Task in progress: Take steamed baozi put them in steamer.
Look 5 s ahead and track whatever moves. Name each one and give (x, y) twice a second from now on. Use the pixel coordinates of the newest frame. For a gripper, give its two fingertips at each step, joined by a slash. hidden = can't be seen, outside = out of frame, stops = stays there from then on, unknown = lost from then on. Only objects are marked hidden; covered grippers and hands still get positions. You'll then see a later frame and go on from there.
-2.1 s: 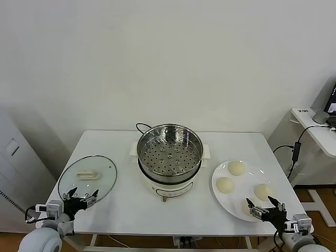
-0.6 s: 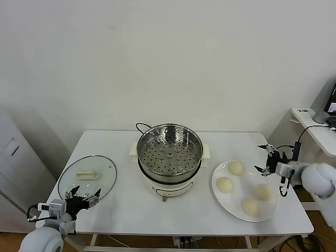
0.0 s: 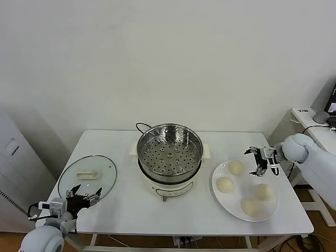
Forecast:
white steamed baozi: (236, 168) (236, 168) (236, 168) (231, 153) (222, 137) (198, 120) (179, 126) (172, 140) (170, 142) stops
robot's right gripper: (247, 152)/(251, 170) (239, 154)/(244, 171) (239, 158)/(242, 169) (238, 151)/(241, 160) (220, 119)/(226, 128) (188, 111)/(197, 116) (174, 125)/(184, 128) (170, 137)/(180, 139) (167, 138)/(181, 140) (173, 126)/(191, 131) (210, 125)/(227, 138)

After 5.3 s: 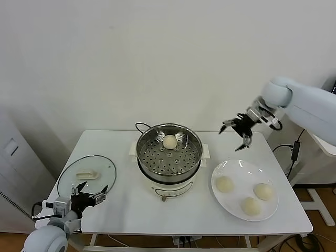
white steamed baozi: (225, 185) (225, 185) (225, 185) (227, 179) (230, 174) (233, 168) (208, 145) (186, 135) (168, 142) (154, 149) (155, 152)
robot's right gripper: (228, 136)/(242, 153) (231, 157)/(240, 175) (226, 167)/(234, 184) (225, 173)/(231, 187) (229, 176)/(233, 186) (234, 154)/(238, 163) (211, 129)/(213, 139) (177, 125)/(178, 135) (159, 136)/(159, 146) (157, 143)/(157, 153) (157, 141)/(156, 156)

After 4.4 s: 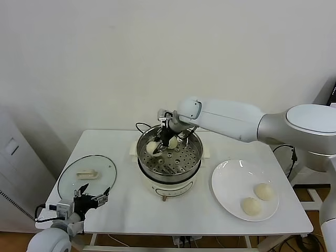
white steamed baozi: (251, 207) (251, 207) (251, 207) (251, 207) (251, 207) (251, 207) (251, 207) (251, 207) (251, 207) (244, 180) (228, 159)
robot's right gripper: (157, 142)/(157, 152) (157, 143)/(157, 156) (169, 133)/(169, 151) (218, 134)/(222, 153) (249, 159)/(255, 178) (253, 175)/(261, 195) (254, 188)/(262, 208) (251, 194)/(259, 211) (252, 197)/(258, 209) (250, 176)/(256, 187) (220, 131)/(227, 142)

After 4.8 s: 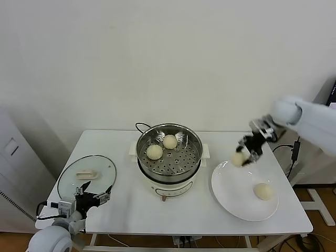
white steamed baozi: (239, 159) (211, 160) (183, 160) (172, 165) (170, 168) stops
robot's right gripper: (236, 145)/(243, 156) (188, 128)/(198, 137) (168, 153)/(181, 156) (170, 165)/(182, 166) (165, 167)/(184, 167) (172, 144)/(192, 148) (220, 130)/(238, 144) (261, 147)/(274, 165) (269, 166)/(280, 184) (265, 175)/(275, 193) (263, 179)/(271, 194)

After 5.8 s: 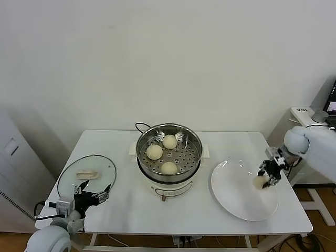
white steamed baozi: (261, 182) (240, 154) (213, 138) (193, 142) (186, 152) (183, 154) stops
robot's left gripper: (97, 172)/(118, 176) (98, 172)/(119, 176) (99, 172)/(119, 176) (99, 172)/(119, 176) (97, 173)/(118, 177) (96, 174)/(117, 178) (94, 176)/(116, 179) (94, 171)/(115, 174) (91, 166)/(112, 170) (86, 164)/(107, 170) (78, 159)/(96, 170)
robot's right gripper: (261, 172)/(266, 181) (241, 143)/(245, 152) (214, 129)/(215, 138) (195, 134)/(195, 143) (188, 145)/(188, 153) (187, 145)/(187, 157) (192, 130)/(191, 147) (211, 107)/(205, 124) (226, 101)/(212, 112) (254, 116)/(236, 120) (268, 142)/(249, 143)

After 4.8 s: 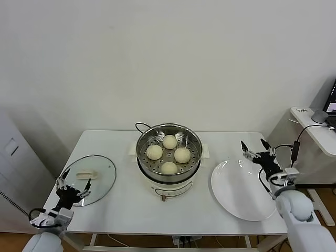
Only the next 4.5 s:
glass lid with cream handle: (87, 180) (87, 180) (87, 180) (87, 180) (87, 180) (86, 178) (84, 172) (85, 156) (102, 145) (124, 143)
robot's left gripper: (78, 160)/(98, 169) (83, 156)/(94, 168) (86, 160)/(91, 171) (88, 156)/(92, 168) (90, 150)/(94, 161) (91, 149)/(94, 157) (90, 149)/(90, 150) (92, 132)/(92, 133) (107, 118)/(107, 119) (135, 117)/(135, 118)
robot's right gripper: (268, 135)/(249, 136) (266, 150)/(247, 150) (260, 154)/(242, 154) (259, 154)/(241, 156) (258, 155)/(240, 157) (261, 157)/(242, 159) (260, 157)/(242, 159) (261, 155)/(243, 157) (264, 154)/(246, 155) (267, 154)/(248, 155)

